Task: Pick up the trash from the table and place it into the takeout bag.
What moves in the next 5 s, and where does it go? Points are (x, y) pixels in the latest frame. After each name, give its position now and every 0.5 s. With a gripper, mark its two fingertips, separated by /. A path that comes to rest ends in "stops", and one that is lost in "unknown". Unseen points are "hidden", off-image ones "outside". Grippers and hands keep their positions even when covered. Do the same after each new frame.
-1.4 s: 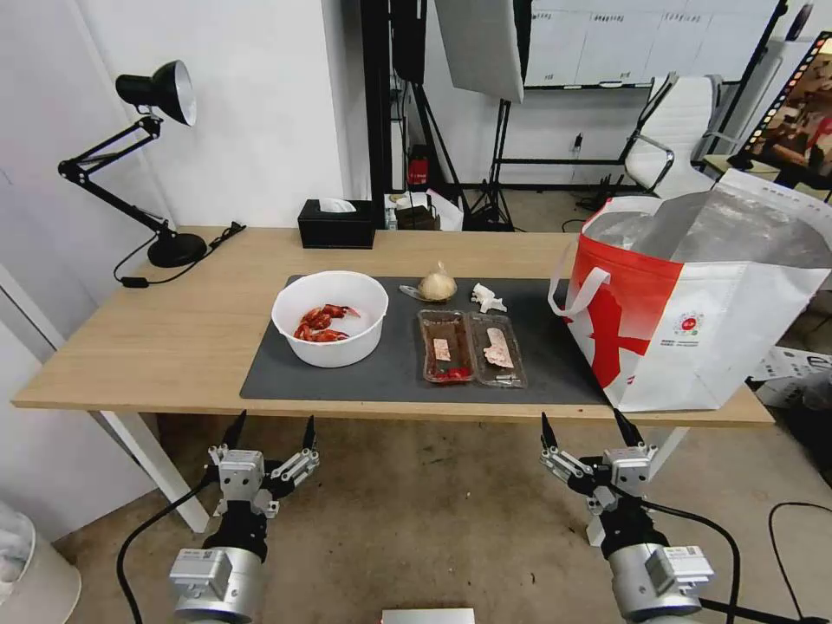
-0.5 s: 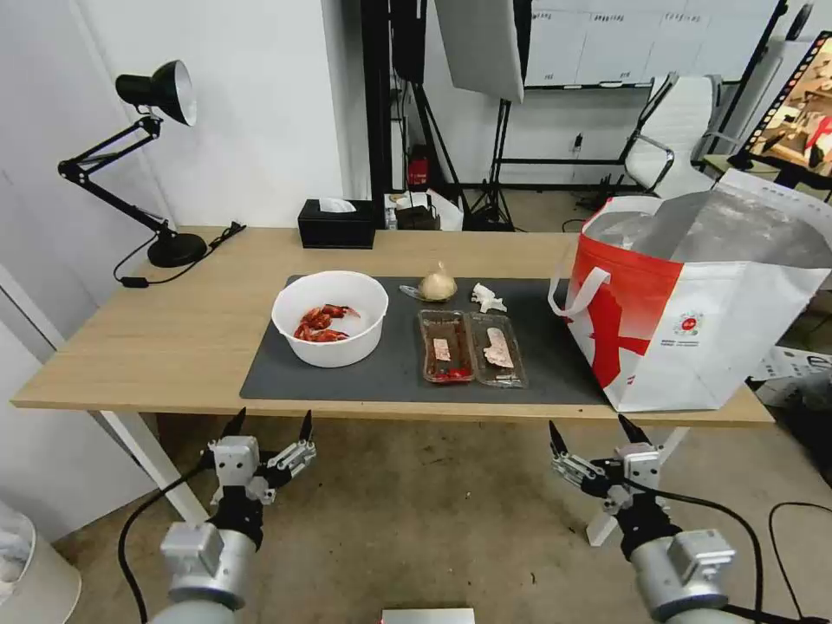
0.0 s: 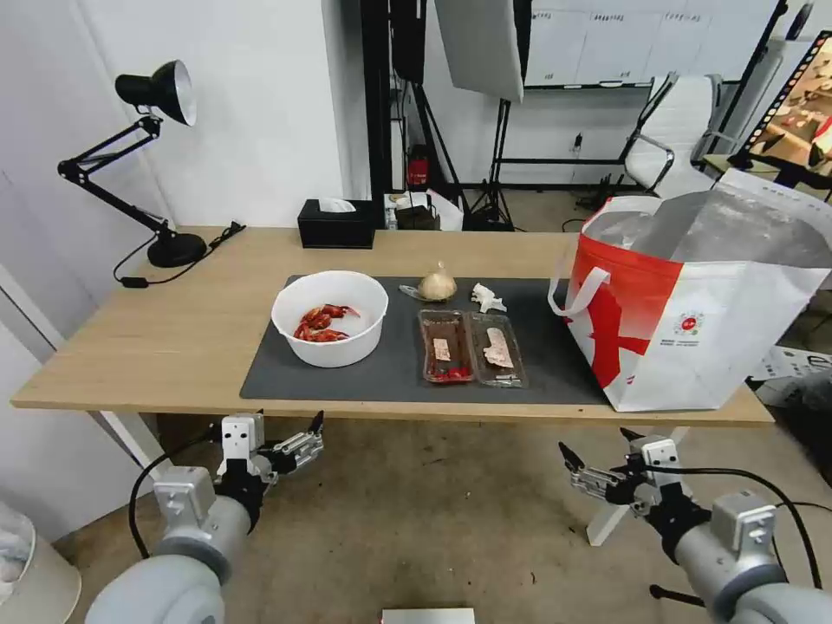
clear plastic clamshell box: (471, 348) (471, 348) (471, 348) (471, 348) (471, 348) (470, 348) (469, 348) (468, 347) (467, 347) (460, 344) (448, 339)
robot's left gripper: (257, 413)/(320, 412) (259, 396)/(322, 394) (258, 385)/(321, 382) (259, 388)/(323, 385) (249, 390)/(313, 387) (236, 396)/(301, 391) (234, 398)/(299, 393) (233, 400)/(297, 394) (230, 402)/(295, 396) (228, 406)/(293, 399) (226, 409)/(291, 401)
robot's right gripper: (625, 431)/(562, 445) (621, 400)/(559, 409) (619, 394)/(556, 401) (592, 412)/(564, 372) (529, 390)/(511, 348) (494, 386)/(476, 344) (488, 389)/(469, 346) (488, 390)/(468, 347) (495, 391)/(475, 348) (484, 368)/(467, 326) (465, 337)/(444, 302)

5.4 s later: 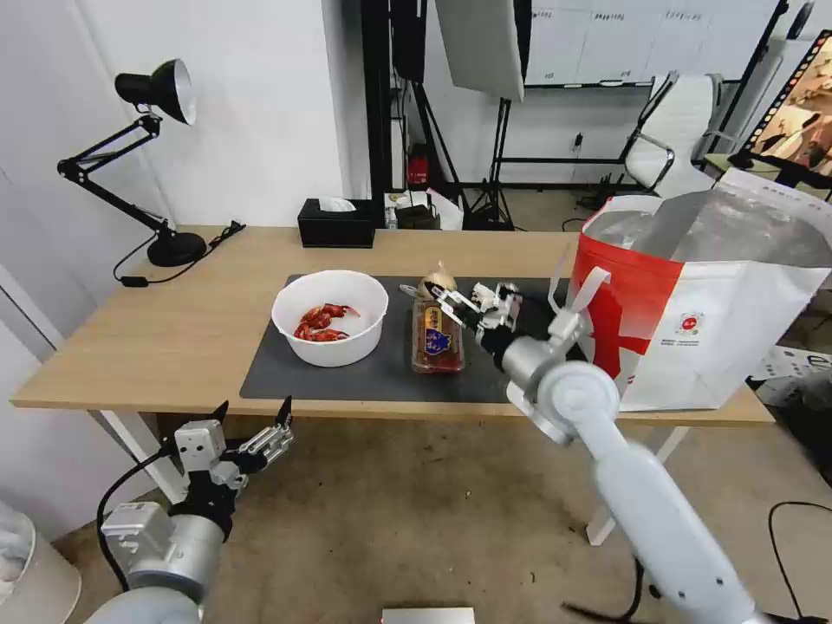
clear plastic clamshell box: (438, 335) (438, 335) (438, 335) (438, 335) (439, 335) (439, 335) (439, 335) (439, 335) (442, 326) (449, 302) (443, 252)
robot's left gripper: (224, 405)/(290, 398) (243, 403)/(304, 395) (288, 393)/(339, 385) (322, 379)/(356, 358) (371, 364)/(403, 341) (388, 349)/(420, 325) (403, 351)/(436, 328) (411, 354)/(437, 337) (416, 350)/(423, 346) (429, 339)/(429, 338) (421, 280)/(421, 280)
robot's right gripper: (456, 306)/(426, 283) (442, 288)/(425, 299) (422, 310)/(422, 310) (424, 312)/(424, 312) (424, 308)/(424, 308) (428, 309)/(428, 309) (431, 311)/(430, 311) (434, 312)/(434, 312) (432, 312)/(432, 313) (451, 283)/(450, 283) (532, 276)/(514, 280)

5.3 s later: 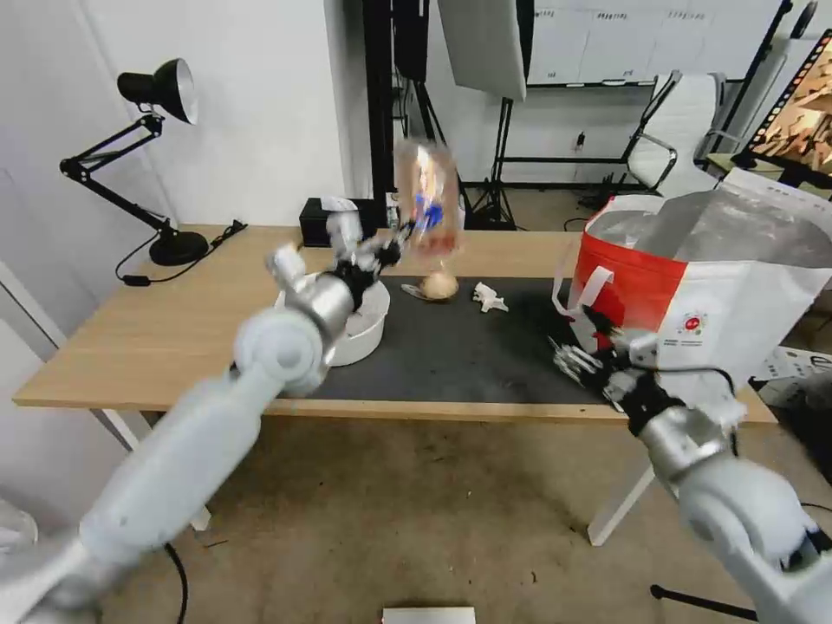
clear plastic clamshell box: (428, 199) (578, 91) hidden hidden hidden hidden hidden hidden hidden hidden hidden
robot's left gripper: (413, 219)/(413, 219) (561, 124)/(561, 124) (677, 184)/(677, 185) (656, 177)/(670, 205) (526, 187)/(571, 232) (334, 290)/(390, 323) (260, 406)/(321, 422) (270, 416)/(330, 432) (273, 408)/(333, 426) stops
robot's right gripper: (587, 309)/(544, 322) (638, 390)/(572, 402) (628, 402)/(561, 413) (621, 400)/(555, 412) (627, 401)/(560, 408) (631, 401)/(562, 407) (650, 430)/(581, 426) (631, 445)/(566, 449) (613, 423)/(549, 431) (524, 354)/(471, 374) (501, 309)/(452, 317)

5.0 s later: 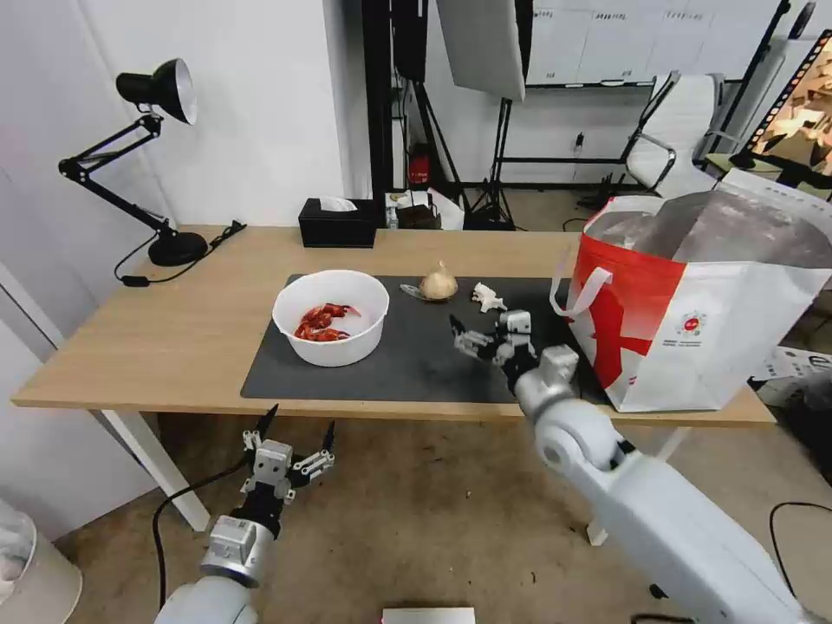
crumpled white tissue: (487, 298) (487, 298) hidden hidden hidden hidden (487, 297) (486, 290) (503, 261) (593, 180) (678, 179)
robot's left gripper: (274, 408)/(334, 424) (272, 412)/(331, 428) (271, 413)/(330, 428) (273, 415)/(333, 430) (275, 420)/(334, 434) (279, 422)/(337, 437) (283, 423)/(342, 439) (286, 427)/(344, 442) stops
robot's right gripper: (501, 309)/(452, 317) (527, 300)/(481, 287) (524, 294)/(479, 282) (506, 285)/(462, 284) (507, 290)/(464, 291) (503, 298)/(461, 297) (493, 305)/(468, 303) (481, 305)/(480, 304) (488, 274)/(488, 274) (572, 214)/(572, 214) (703, 172)/(702, 172)

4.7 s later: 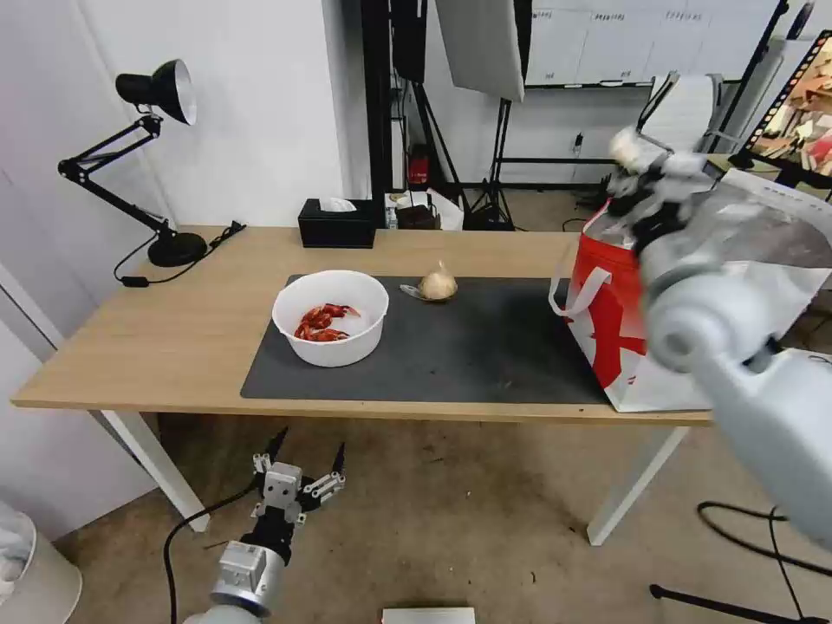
crumpled white tissue: (629, 148) (710, 199) (673, 251) hidden hidden hidden hidden hidden hidden hidden hidden
robot's left gripper: (284, 430)/(344, 445) (291, 428)/(351, 444) (295, 427)/(354, 443) (295, 417)/(356, 434) (267, 411)/(333, 422) (279, 423)/(341, 435) (282, 427)/(343, 440) (283, 429)/(344, 442) (281, 425)/(342, 438) (273, 433)/(334, 444) (268, 434)/(330, 443)
robot's right gripper: (626, 160)/(626, 160) (711, 212)/(702, 211) (729, 224)/(677, 222) (706, 213)/(636, 206) (593, 279)/(535, 293) (607, 421)/(548, 430) (602, 423)/(545, 429) (588, 412)/(532, 421) (536, 289)/(487, 301) (464, 258)/(421, 265) (448, 270)/(409, 281)

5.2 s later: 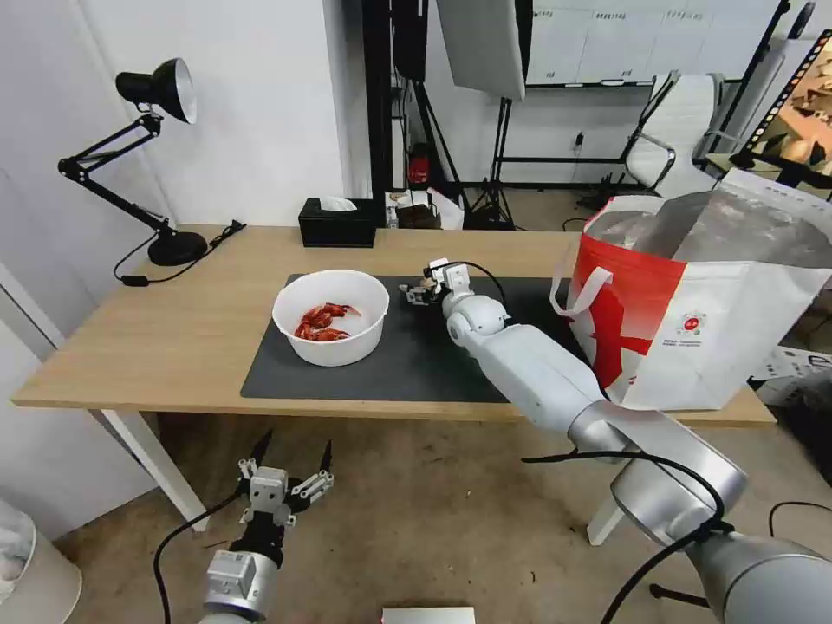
tan onion with loose skin: (435, 285) (441, 282) (447, 280) (463, 270) (594, 194) (697, 194) (699, 209) hidden hidden hidden hidden
robot's left gripper: (269, 433)/(331, 443) (270, 434)/(331, 444) (269, 435)/(331, 445) (270, 430)/(333, 440) (276, 428)/(340, 440) (285, 426)/(349, 440) (282, 424)/(346, 439) (281, 418)/(347, 433) (256, 418)/(326, 428) (259, 424)/(328, 433) (263, 428)/(331, 437)
robot's right gripper: (450, 275)/(410, 286) (453, 279)/(416, 290) (450, 281)/(433, 286) (467, 264)/(462, 265) (633, 159)/(627, 159) (708, 213)/(692, 212) (729, 216)/(670, 215) (715, 204)/(639, 202) (573, 250)/(518, 265) (598, 397)/(544, 406) (596, 412)/(541, 420)

